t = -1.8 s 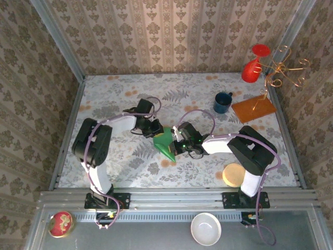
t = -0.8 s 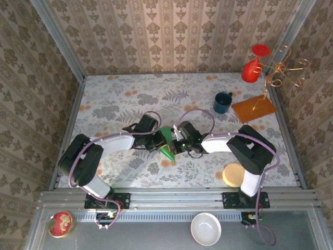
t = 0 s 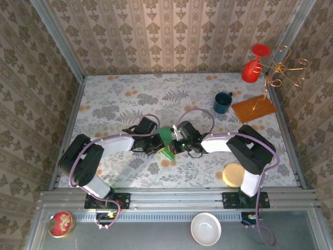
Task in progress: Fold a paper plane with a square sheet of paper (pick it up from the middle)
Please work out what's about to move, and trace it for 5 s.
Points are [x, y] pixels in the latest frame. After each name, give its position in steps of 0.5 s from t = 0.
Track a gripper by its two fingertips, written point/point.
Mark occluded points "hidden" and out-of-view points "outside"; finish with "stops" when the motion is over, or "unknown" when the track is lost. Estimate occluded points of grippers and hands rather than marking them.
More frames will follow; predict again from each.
robot's left gripper: [163, 148]/[163, 148] [161, 150]/[162, 149] [161, 150]/[162, 150] [161, 150]/[161, 150] [162, 148]/[162, 148] [162, 148]/[162, 148] [162, 148]/[162, 148] [162, 148]/[162, 148] [161, 146]/[162, 145] [165, 149]/[165, 149] [157, 145]/[157, 145]
robot's right gripper: [171, 147]/[171, 147] [171, 147]/[171, 147] [170, 147]/[172, 146] [177, 135]/[183, 135] [168, 150]/[169, 150] [168, 152]/[169, 152] [170, 154]/[171, 153] stops

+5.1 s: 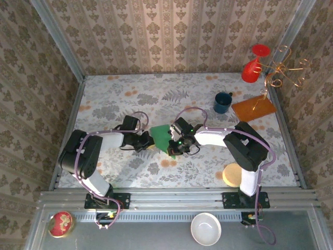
robot's left gripper: [154, 145]/[154, 144] [157, 140]/[158, 140] [162, 146]/[162, 146] [162, 146]/[162, 146] [161, 146]/[161, 146] [161, 146]/[162, 146] [162, 146]/[162, 146] [162, 146]/[162, 145] [152, 135]/[156, 132] [147, 143]/[152, 138] [152, 147]/[158, 142]
robot's right gripper: [171, 155]/[171, 155] [170, 155]/[171, 155] [170, 155]/[171, 155] [169, 154]/[170, 154] [171, 157]/[172, 157] [175, 157]/[175, 157] [171, 155]/[172, 155] [179, 158]/[180, 158] [169, 144]/[173, 145] [168, 142]/[172, 142] [167, 144]/[170, 144]

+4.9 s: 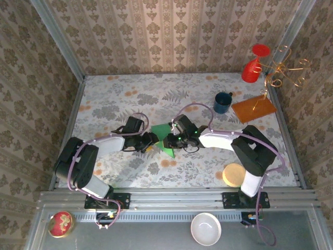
green paper: [163, 138] [163, 138] [163, 138] [163, 138] [163, 138] [163, 138] [162, 135] [158, 131] stops
robot's left gripper: [152, 147]/[158, 142] [154, 145]/[160, 140] [154, 143]/[159, 138] [155, 140]/[159, 136] [158, 140]/[160, 137] [159, 141]/[160, 140] [158, 138]/[158, 138] [156, 132]/[157, 132] [158, 135]/[158, 134] stops
robot's right gripper: [165, 144]/[168, 144] [168, 145]/[171, 145] [169, 145]/[171, 145] [169, 145]/[171, 145] [169, 145]/[172, 145] [169, 145]/[172, 145] [171, 137]/[176, 136] [165, 144]/[170, 141] stops

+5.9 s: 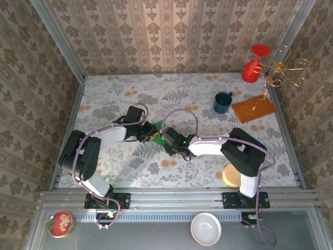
robot's left gripper: [155, 135]/[158, 133] [142, 134]/[147, 128] [141, 141]/[145, 136] [149, 140]/[150, 138] [150, 141]/[151, 140] [151, 141]/[152, 140] [150, 139]/[152, 137] [154, 140]/[159, 136] stops

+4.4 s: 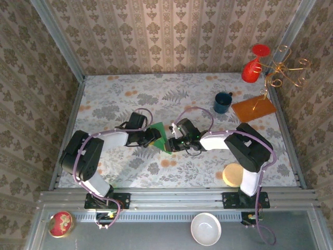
robot's left gripper: [154, 142]/[160, 138] [155, 141]/[161, 137] [155, 141]/[161, 137] [155, 141]/[161, 137] [154, 140]/[160, 136] [154, 141]/[161, 136] [154, 141]/[161, 136] [154, 141]/[161, 137] [154, 141]/[161, 136] [153, 135]/[159, 131] [160, 137]/[162, 135]

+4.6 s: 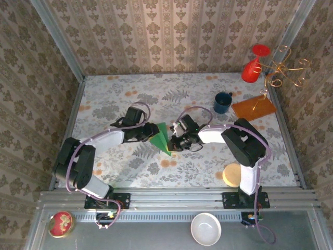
robot's left gripper: [154, 135]/[159, 132] [161, 137]/[163, 136] [163, 138]/[165, 136] [162, 139]/[165, 137] [159, 141]/[165, 138] stops
robot's right gripper: [168, 150]/[168, 150] [168, 150]/[169, 150] [168, 150]/[170, 150] [169, 150]/[170, 150] [169, 148]/[172, 149] [173, 145]/[177, 146] [173, 145]/[176, 146] [171, 146]/[173, 147] [167, 150]/[168, 150] [167, 152]/[169, 153] [169, 149]/[171, 149]

